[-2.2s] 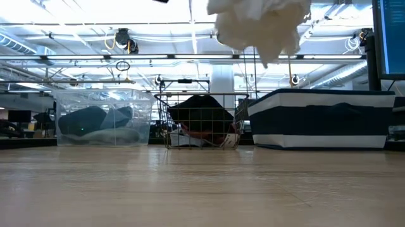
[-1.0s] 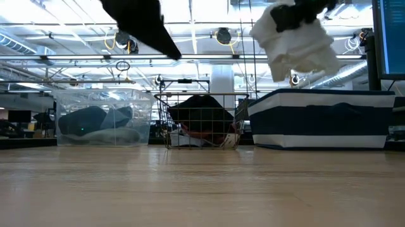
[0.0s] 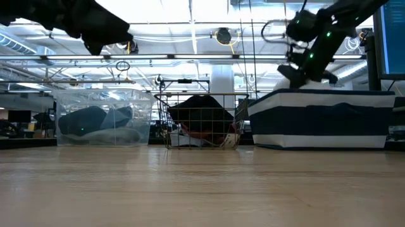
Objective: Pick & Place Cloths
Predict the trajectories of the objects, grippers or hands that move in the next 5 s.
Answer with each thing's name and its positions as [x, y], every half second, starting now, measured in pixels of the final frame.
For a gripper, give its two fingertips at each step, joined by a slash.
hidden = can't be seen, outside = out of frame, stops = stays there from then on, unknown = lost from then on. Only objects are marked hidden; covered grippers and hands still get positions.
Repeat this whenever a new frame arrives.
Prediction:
robot's left gripper: [134, 36]/[130, 26] [131, 37]/[127, 27] [130, 40]/[125, 32] [129, 38]/[123, 30] [129, 38]/[123, 29] [115, 39]/[108, 30] [114, 49]/[109, 42] [108, 46]/[103, 38] [104, 46]/[98, 38] [101, 54]/[95, 47] [100, 52]/[93, 46]
robot's right gripper: [289, 99]/[295, 99] [291, 129]/[298, 128] [288, 116]/[303, 116] [289, 95]/[303, 99] [289, 73]/[300, 79] [283, 47]/[283, 47] [295, 46]/[295, 46] [318, 33]/[318, 33] [318, 54]/[318, 54] [325, 40]/[325, 40] [321, 54]/[321, 54]

